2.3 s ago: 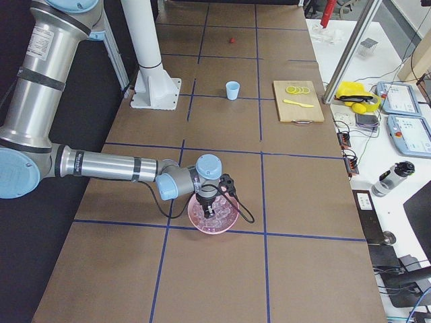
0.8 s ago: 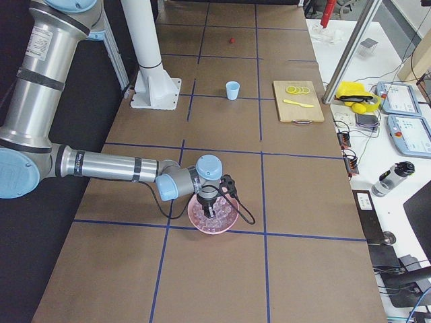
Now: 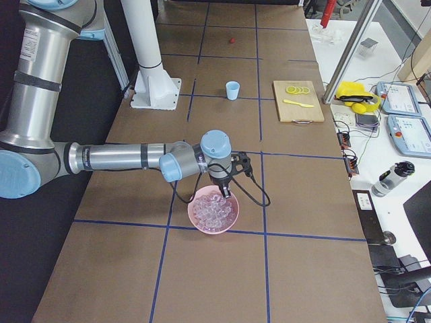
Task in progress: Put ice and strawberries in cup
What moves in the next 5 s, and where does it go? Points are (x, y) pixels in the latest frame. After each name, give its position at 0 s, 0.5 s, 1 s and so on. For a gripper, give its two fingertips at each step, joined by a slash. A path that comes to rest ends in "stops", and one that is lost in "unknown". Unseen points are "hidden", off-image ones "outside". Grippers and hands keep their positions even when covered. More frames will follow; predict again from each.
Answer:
clear ice cube: (227, 196) (229, 158) (231, 119) (232, 80) (232, 78) (233, 78) (234, 81) (235, 83) hidden hidden hidden
robot's left gripper: outside outside outside outside (239, 1)/(238, 6) (240, 5)/(240, 10) (241, 5)/(240, 11) (241, 6)/(241, 11) (239, 11)/(239, 16) (239, 19)/(239, 25) (237, 27)/(238, 32)
robot's right gripper: (222, 190)/(224, 194) (254, 139)/(255, 144) (249, 95)/(249, 99) (232, 79)/(232, 82) (230, 77)/(230, 79) (233, 77)/(233, 80) (235, 79)/(235, 82) (235, 74)/(235, 83) (237, 69)/(236, 80) (243, 69)/(243, 81) (251, 83)/(255, 96)

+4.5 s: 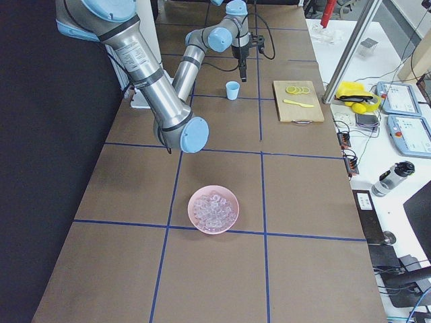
red strawberry: hidden hidden hidden (232, 40) (232, 40) (232, 41) (233, 44) (233, 47) (234, 51) (234, 64) (233, 77)
robot's left gripper: (239, 20)/(239, 26) (237, 27)/(237, 33) (234, 32)/(234, 38) (232, 35)/(232, 41) (231, 36)/(232, 42) (231, 38)/(232, 42) (232, 38)/(232, 41) (236, 36)/(236, 39) (233, 49)/(234, 51) (228, 70)/(230, 72) (231, 80)/(233, 83)
robot's right gripper: (243, 69)/(244, 82) (252, 84)/(256, 98) (254, 96)/(260, 110) (255, 99)/(260, 114) (255, 99)/(260, 114) (255, 99)/(260, 114) (255, 99)/(260, 114) (253, 113)/(259, 130) (248, 146)/(253, 167) (243, 166)/(248, 188) (243, 167)/(248, 189)

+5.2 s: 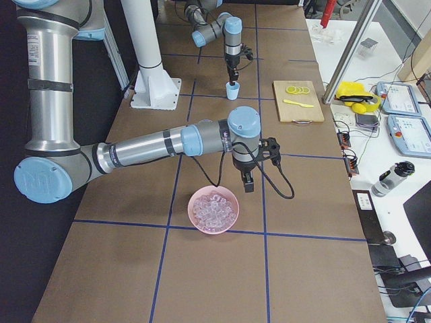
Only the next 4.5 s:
robot's left gripper: (231, 82)/(232, 85) (230, 81)/(232, 85) (230, 75)/(234, 84) (236, 59)/(239, 67) (244, 33)/(244, 42) (253, 11)/(251, 20) outside/(255, 4) outside outside outside
robot's right gripper: (243, 167)/(248, 189) (243, 166)/(248, 188) (243, 167)/(248, 189) (243, 172)/(247, 195) (241, 185)/(243, 208) (240, 190)/(240, 214) (240, 191)/(241, 215) (249, 197)/(250, 222) (251, 195)/(252, 220) (251, 193)/(252, 217)

